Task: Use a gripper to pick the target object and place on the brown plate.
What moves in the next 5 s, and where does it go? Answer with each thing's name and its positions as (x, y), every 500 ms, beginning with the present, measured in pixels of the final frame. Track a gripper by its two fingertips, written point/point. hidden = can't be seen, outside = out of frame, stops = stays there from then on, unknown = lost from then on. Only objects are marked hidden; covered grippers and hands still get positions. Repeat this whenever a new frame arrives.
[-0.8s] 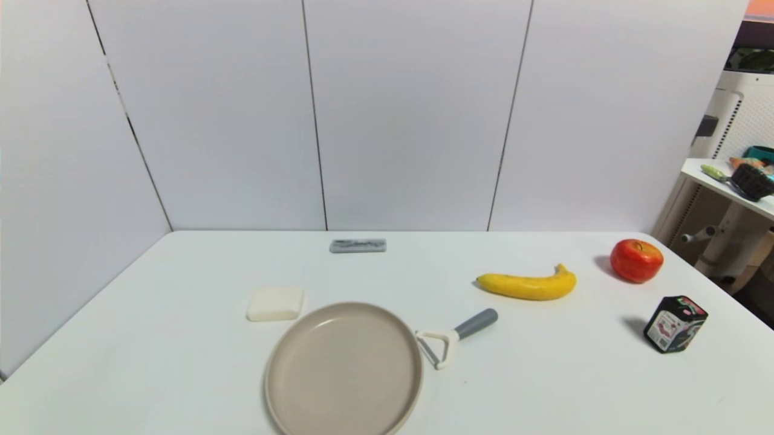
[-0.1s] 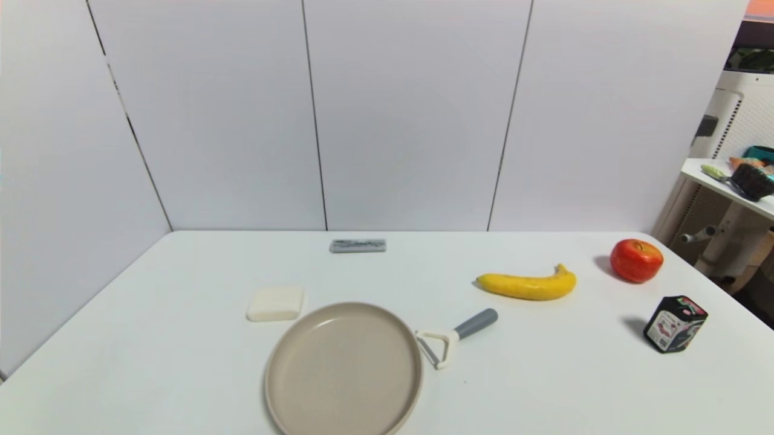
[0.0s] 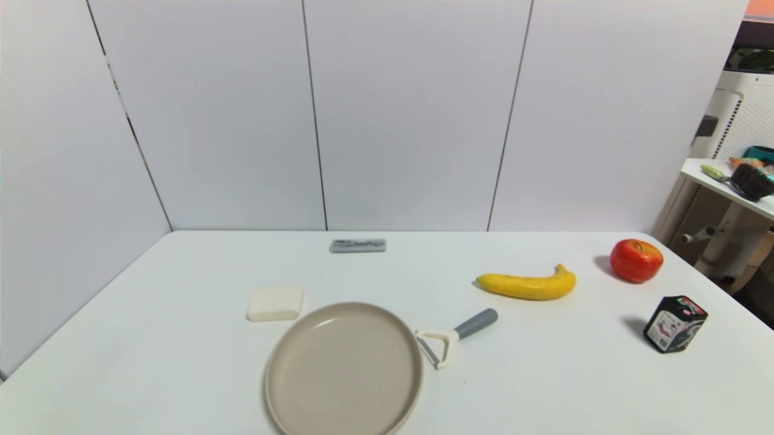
robot's right gripper: outside (767, 242)/outside (623, 208)/(652, 155) (568, 256)/(570, 206) (561, 278)/(558, 233) (558, 294)/(549, 251) (556, 301)/(542, 257) (556, 302)/(541, 260) (553, 303)/(540, 263) (551, 295)/(547, 283) (554, 292)/(550, 281)

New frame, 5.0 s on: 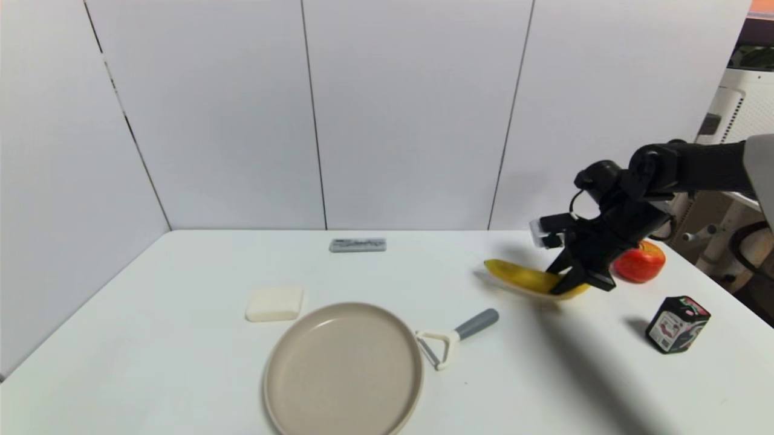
yellow banana: (538, 282) (484, 289) (429, 296) (373, 304) (354, 323) (346, 361) (342, 379) stops
robot's right gripper: (554, 292)/(550, 281) (515, 263)/(513, 252) (440, 280)/(440, 267) (386, 321)/(388, 304) (347, 334)/(358, 320) (348, 349)/(369, 319) (363, 317)/(398, 274) (538, 274)/(587, 247) (716, 383)/outside outside outside

